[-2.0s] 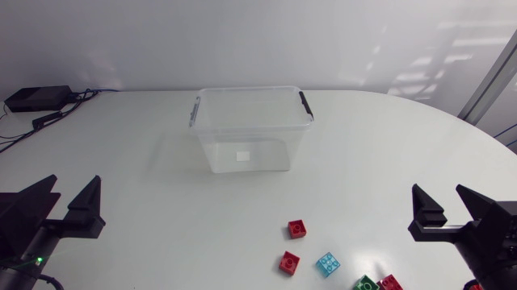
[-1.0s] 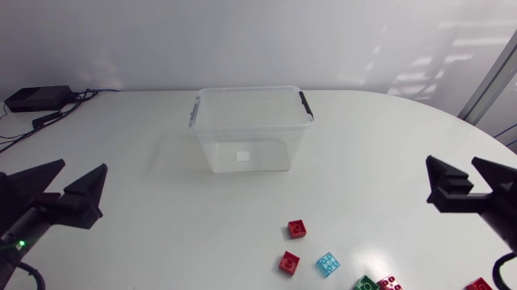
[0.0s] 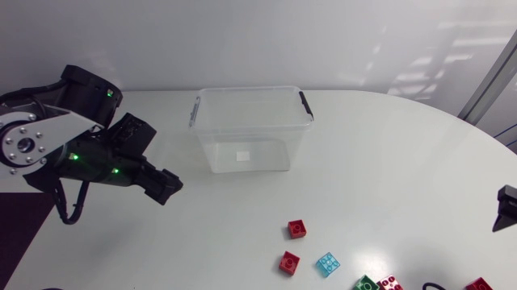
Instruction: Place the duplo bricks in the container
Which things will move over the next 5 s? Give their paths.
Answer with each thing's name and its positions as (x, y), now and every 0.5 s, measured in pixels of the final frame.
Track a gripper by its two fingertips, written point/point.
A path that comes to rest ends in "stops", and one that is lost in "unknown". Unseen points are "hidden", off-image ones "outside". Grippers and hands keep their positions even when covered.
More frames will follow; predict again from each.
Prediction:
red duplo brick: (479, 288) (479, 288) (479, 288) (473, 234) (412, 160) (332, 107) hidden hidden hidden hidden hidden
robot's left gripper: (154, 175)/(183, 194) (162, 175)/(190, 196) (161, 175)/(189, 196) (168, 174)/(195, 196) (172, 161)/(200, 185) (171, 164)/(200, 189) (198, 175)/(223, 203) (247, 195)/(263, 229) (278, 207)/(288, 243) (287, 217)/(294, 250) (292, 225)/(297, 246)
robot's right gripper: (490, 232)/outside (458, 280)/outside (455, 284)/outside (472, 254)/(486, 262) (412, 158)/(427, 159) (320, 104)/(332, 104) (275, 106)/(302, 103) (336, 74)/(374, 79) (358, 164)/(394, 165) (358, 193)/(394, 192) (362, 220)/(398, 220)

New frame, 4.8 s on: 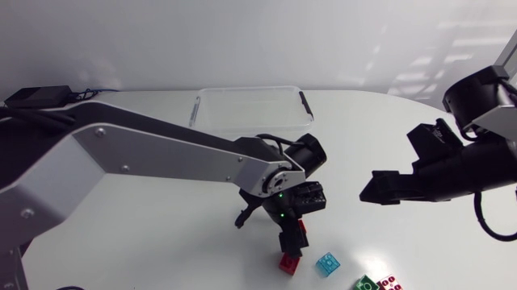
red duplo brick: (296, 229) hidden (279, 193) (238, 103) (229, 78) (231, 148) stops
red duplo brick: (390, 286) (390, 286) (390, 286) (393, 286) (394, 286) (389, 245) (334, 166) (286, 113) (276, 146) (283, 152) (283, 152)
robot's left gripper: (288, 220)/(295, 248) (290, 235)/(293, 247) (273, 198)/(277, 209) (232, 108)/(240, 117) (223, 85)/(233, 91) (214, 86)/(239, 101) (201, 101)/(229, 127) (207, 176)/(224, 212) (236, 200)/(247, 243) (263, 225)/(265, 268) (284, 240)/(280, 283)
robot's right gripper: (358, 200)/(394, 199) (368, 240)/(406, 238) (377, 276)/(414, 268) outside/(415, 281) outside/(405, 283) (382, 252)/(393, 245) (328, 153)/(340, 150) (277, 105)/(289, 103) (273, 111)/(303, 107) (342, 165)/(378, 161) (340, 215)/(376, 209)

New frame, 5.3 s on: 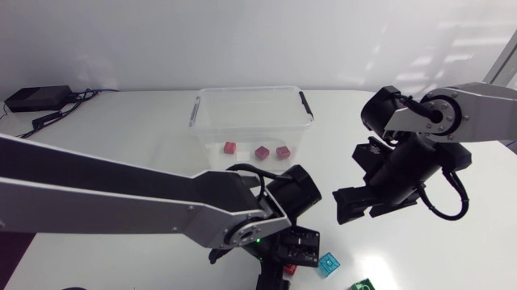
red duplo brick: (289, 263) (289, 263) (290, 263) (290, 263) (290, 263) (282, 242) (261, 166) (244, 120) (242, 151) (241, 162) (241, 162)
light blue duplo brick: (328, 263) (328, 263) (328, 263) (328, 263) (328, 263) (328, 263) (328, 263) (328, 263) (331, 253) (328, 207) (308, 133)
robot's left gripper: (289, 248)/outside (287, 263)/outside (290, 253)/(282, 288) (290, 249)/(281, 284) (285, 258)/(279, 281) (278, 252)/(275, 266) (250, 162)/(252, 175) (238, 117)/(245, 126) (232, 107)/(250, 130) (214, 78)/(239, 108) (228, 162)/(237, 210)
robot's right gripper: (338, 224)/(373, 217) (339, 237)/(374, 228) (340, 240)/(374, 230) (341, 243)/(375, 233) (343, 246)/(377, 235) (341, 249)/(375, 237) (323, 274)/(354, 255) (316, 271)/(341, 253) (325, 259)/(335, 252) (322, 195)/(333, 190) (300, 115)/(312, 114)

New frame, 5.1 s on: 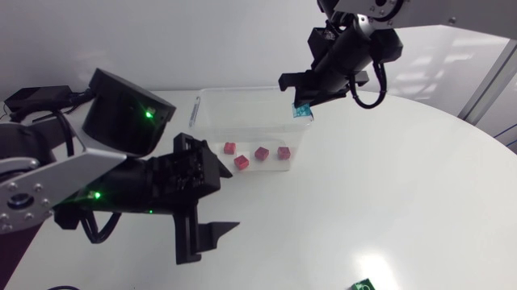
red duplo brick: (284, 153) (281, 147) stops
light blue duplo brick: (301, 110) (271, 157) (274, 158) (274, 158) (274, 158) (274, 158) hidden hidden (274, 158) stops
green duplo brick: (364, 288) (364, 288) (364, 288) (364, 288) (364, 288) (364, 288) (364, 288) (367, 288) (371, 288) (336, 200) (301, 112)
green duplo brick: hidden hidden hidden hidden hidden hidden (284, 195) (260, 148) (236, 101) (236, 127) (236, 154)
robot's left gripper: (231, 183)/(236, 234) (256, 238)/outside (285, 264)/outside (296, 280)/outside outside outside (278, 204)/(276, 220) (246, 90)/(253, 102) (227, 98)/(240, 112) (195, 78)/(223, 103) (129, 82)/(170, 104)
robot's right gripper: (296, 107)/(308, 106) (283, 108)/(312, 106) (327, 156)/(361, 154) (341, 191)/(375, 190) (346, 227)/(380, 225) (344, 252)/(378, 248) (342, 277)/(376, 270) (351, 288)/(378, 282) (360, 287)/(373, 283) (335, 207)/(348, 205) (294, 111)/(306, 111)

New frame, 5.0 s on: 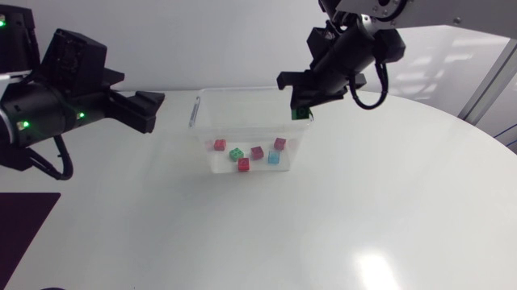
green duplo brick: (301, 112) (272, 150) (264, 158) stops
robot's left gripper: (129, 82)/(170, 104) (106, 105)/(148, 124) (115, 105)/(157, 126) (125, 107)/(166, 129) (136, 107)/(176, 131) (148, 112)/(186, 137) (154, 113)/(192, 138) (152, 110)/(191, 136) (148, 107)/(187, 132) stops
robot's right gripper: (294, 111)/(306, 111) (282, 121)/(309, 120) (338, 229)/(373, 225) (360, 280)/(397, 272) outside outside outside outside outside outside outside

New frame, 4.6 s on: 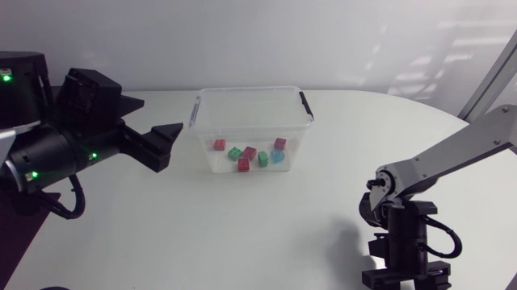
lime green duplo brick: hidden hidden hidden hidden (397, 288) (367, 216) (312, 127) (276, 103) (262, 132) (258, 151) (258, 151)
robot's left gripper: (146, 109)/(186, 134) (144, 107)/(184, 133) (144, 107)/(184, 133) (144, 107)/(184, 132) (142, 106)/(183, 131) (139, 104)/(180, 130) (131, 103)/(173, 127) (96, 98)/(144, 117) (77, 95)/(127, 113) (42, 82)/(100, 98) outside/(63, 105)
robot's right gripper: outside outside outside outside outside (372, 224)/(384, 220) (302, 130)/(314, 128) (269, 106)/(280, 104) (271, 83)/(297, 78) (323, 35)/(365, 32) (404, 51)/(456, 48)

